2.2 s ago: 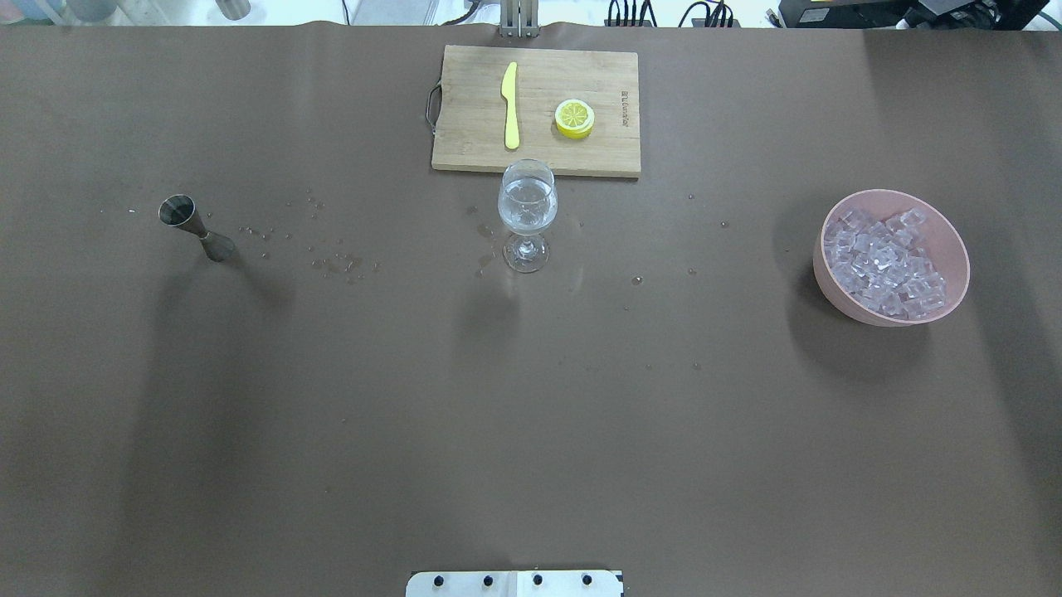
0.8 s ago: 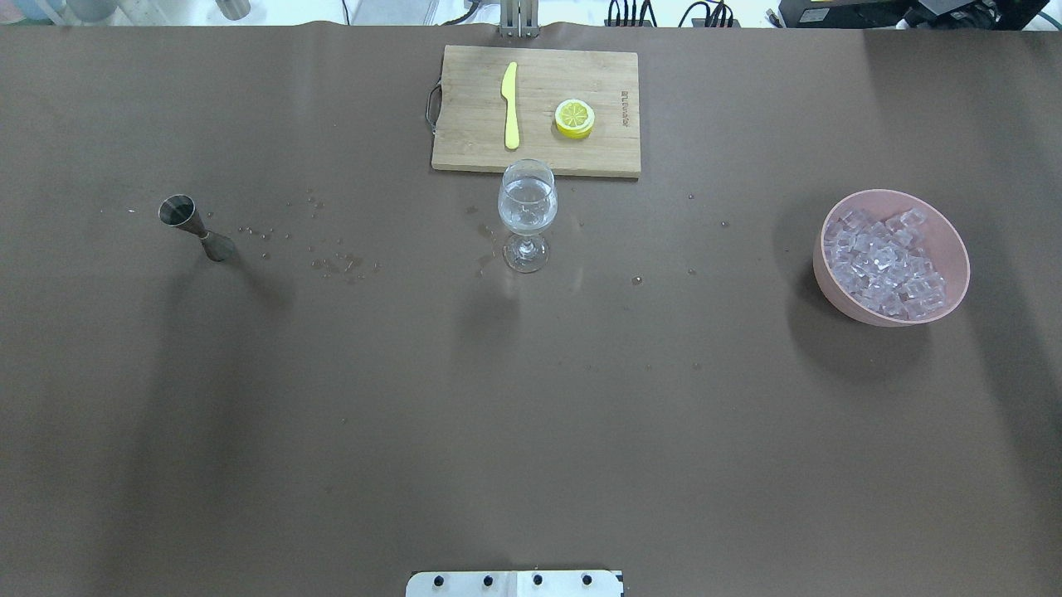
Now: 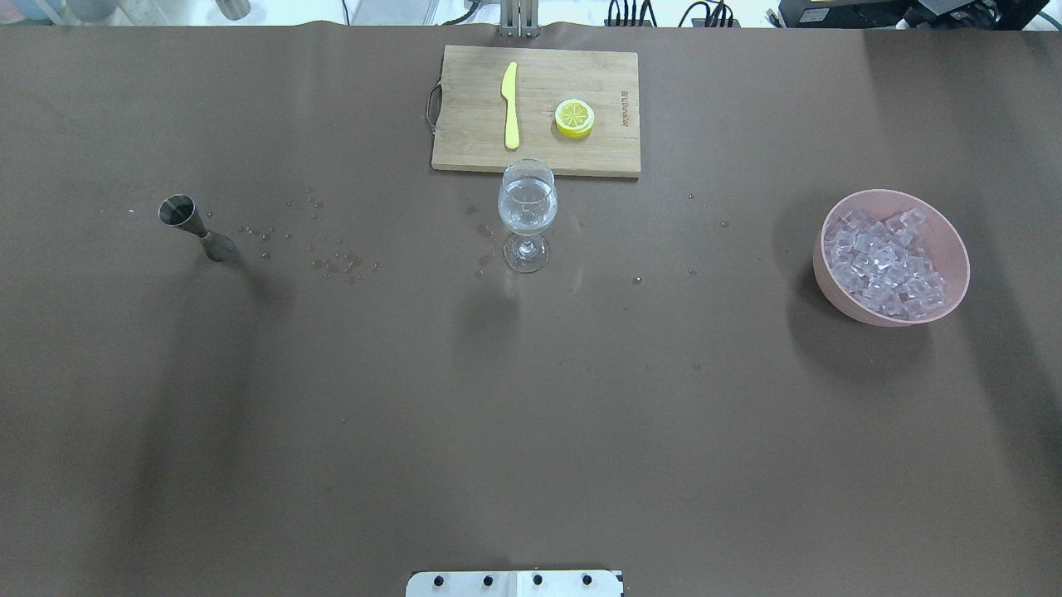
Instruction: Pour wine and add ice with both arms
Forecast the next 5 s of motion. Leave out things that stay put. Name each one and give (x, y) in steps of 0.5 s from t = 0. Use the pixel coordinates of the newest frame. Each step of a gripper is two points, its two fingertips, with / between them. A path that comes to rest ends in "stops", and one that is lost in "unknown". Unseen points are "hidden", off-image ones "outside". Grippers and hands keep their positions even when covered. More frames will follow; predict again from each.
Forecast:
robot's left gripper: outside outside outside outside (64, 229)/(138, 202) (164, 264)/(231, 240) (168, 262)/(233, 240) (154, 248)/(219, 228) (178, 244)/(238, 222) (168, 238)/(229, 216) (166, 236)/(221, 216)

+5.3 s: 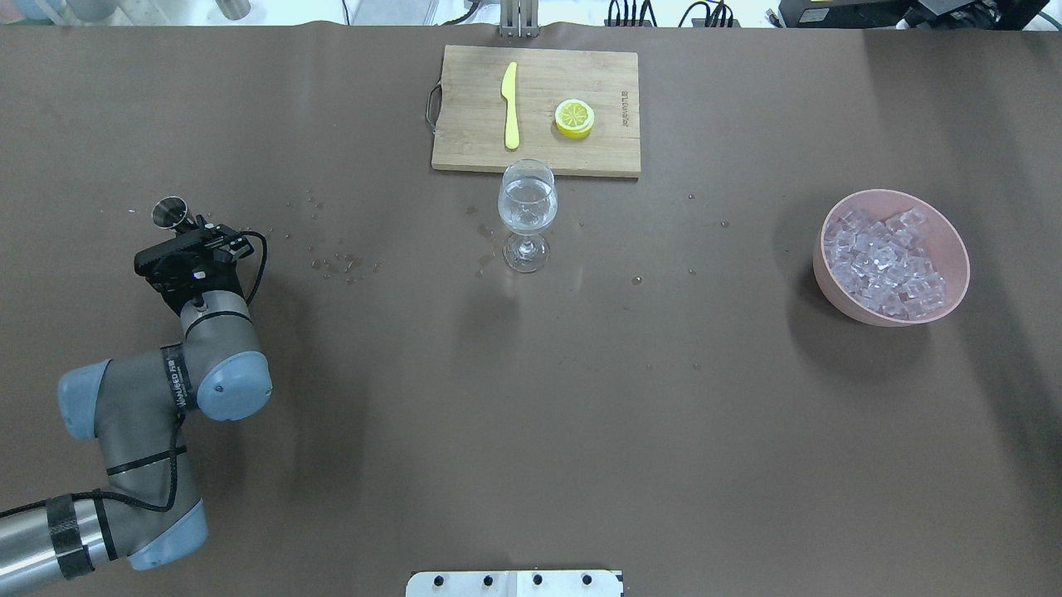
steel jigger: (191, 231) (194, 200) (212, 165) (255, 123) (360, 139) (437, 166) (479, 189) (500, 213) (498, 223) stops
robot's left gripper: (177, 228)/(205, 218) (187, 211)/(202, 205) (211, 164)/(227, 158) (270, 114)/(289, 112) (380, 142)/(398, 144) (433, 173)/(451, 178) (470, 201)/(487, 209) (489, 223)/(505, 232) (494, 230)/(510, 239) (483, 213)/(499, 223) (483, 206)/(498, 216)

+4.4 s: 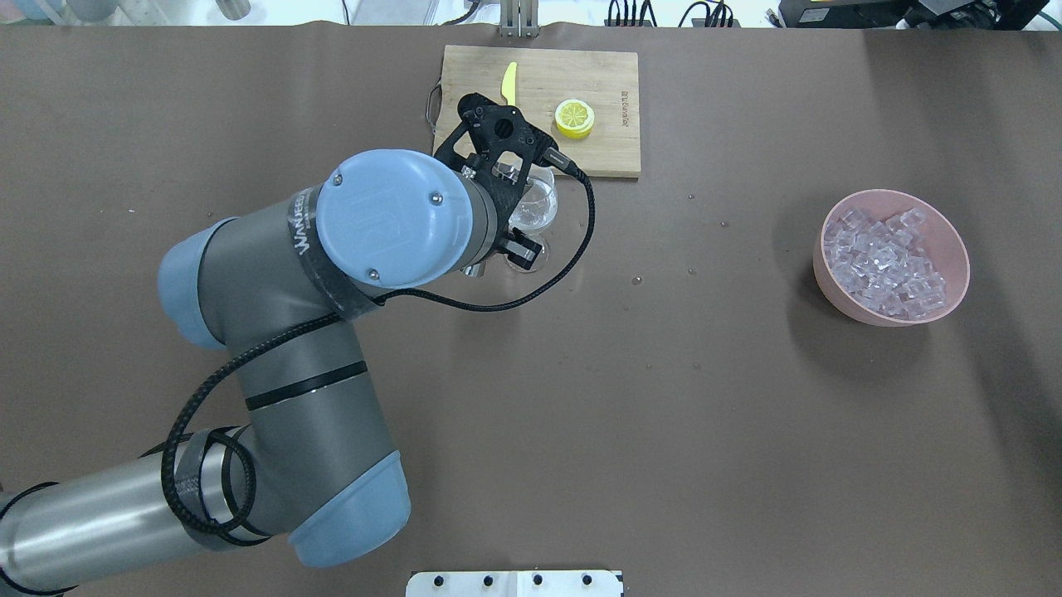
steel jigger: (494, 226) (491, 223) (488, 221) (484, 219) (480, 201) (475, 184) (472, 169) (473, 166) hidden hidden (241, 85)
robot's left gripper: (485, 218)/(501, 228) (484, 205)/(500, 215) (476, 212)/(491, 223) (462, 204)/(476, 217) (465, 185)/(479, 199) (454, 171)/(466, 187) (454, 161)/(465, 179) (454, 156)/(465, 174) (376, 122)/(391, 138) (285, 65)/(302, 79) (248, 87)/(266, 93)

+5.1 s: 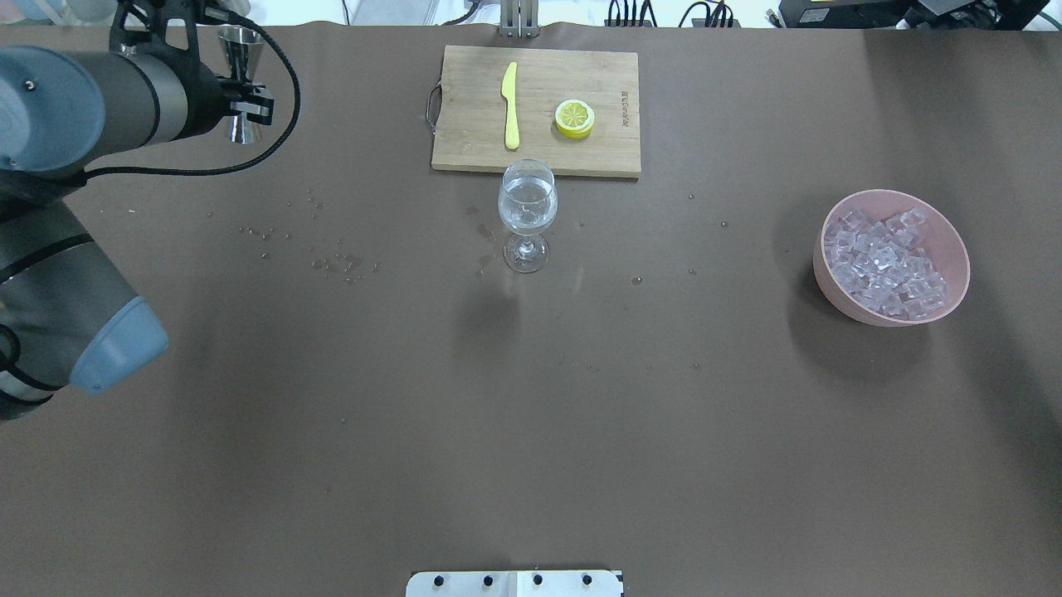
steel jigger: (241, 85) (177, 135) (122, 184) (145, 219) (171, 249) (187, 256) (192, 263) stops
robot's left gripper: (240, 87)/(257, 93) (126, 121)/(144, 122) (131, 188)/(146, 186) (154, 234)/(170, 232) (181, 243)/(196, 242) (191, 247)/(206, 246) (176, 251)/(217, 249) (163, 256)/(226, 253) (148, 289)/(212, 289) (154, 328)/(218, 332) (163, 336)/(226, 342)

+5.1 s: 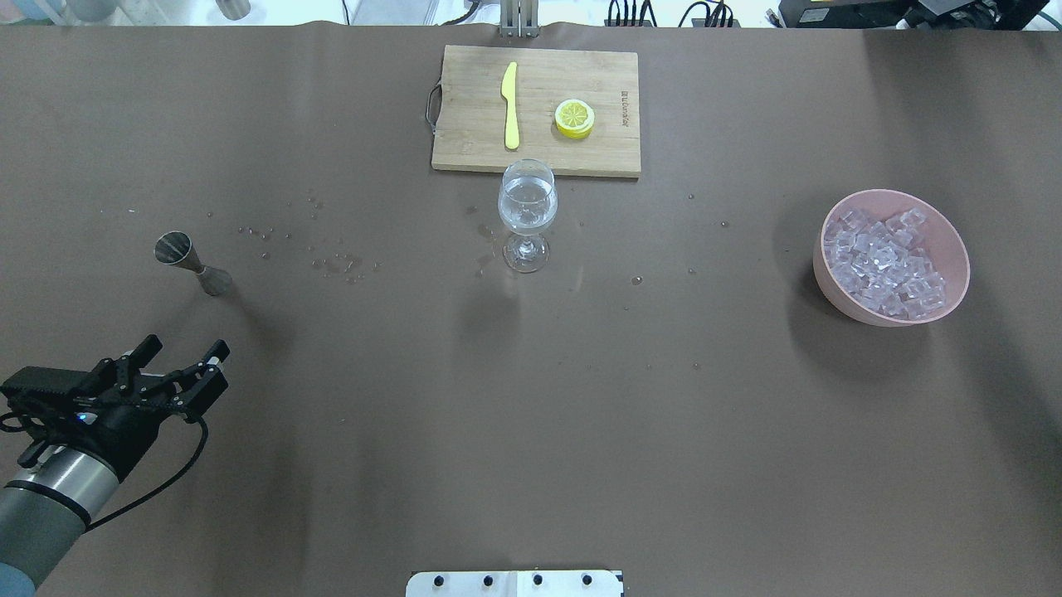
clear ice cube: (868, 262) (868, 262) (868, 262) (868, 262) (868, 262) (868, 262) (868, 262) (868, 262) (882, 244) (826, 186) (747, 137)
robot's left gripper: (166, 335)/(228, 340) (200, 310)/(261, 313) (226, 229)/(293, 225) (195, 132)/(273, 132) (107, 82)/(191, 93) (88, 56)/(172, 65) (78, 45)/(163, 54) (77, 42)/(162, 51) (77, 41)/(162, 49) (42, 28)/(128, 37) outside/(9, 52)
robot's right gripper: outside outside (954, 159)/(1018, 160) (866, 191)/(929, 184) (836, 227)/(896, 212) (843, 241)/(899, 225) (848, 259)/(896, 245) (858, 265)/(890, 256) (867, 251)/(881, 247) (825, 186)/(839, 183) (733, 136)/(748, 136)

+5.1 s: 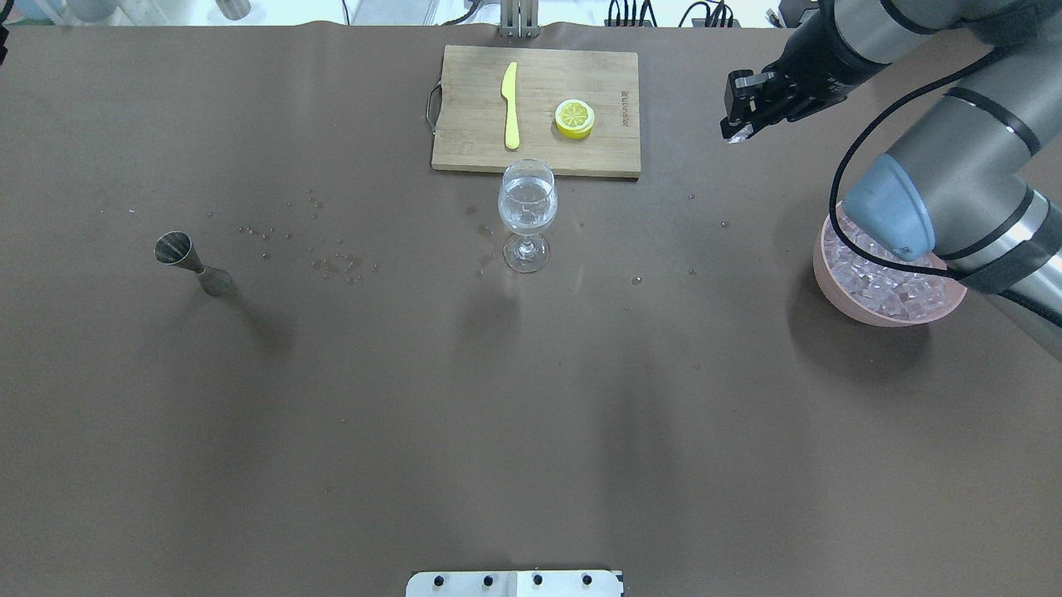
clear ice cube: (738, 134) (631, 144) (536, 152) (505, 161) (526, 158) (528, 173) (528, 202) stops
robot's right gripper: (724, 135)/(739, 135) (614, 138)/(630, 140) (508, 142)/(524, 146) (494, 153)/(510, 157) (515, 151)/(531, 155) (514, 144)/(545, 153) (511, 138)/(576, 156) (654, 123)/(721, 130) (872, 126)/(939, 121) (1024, 162)/outside outside

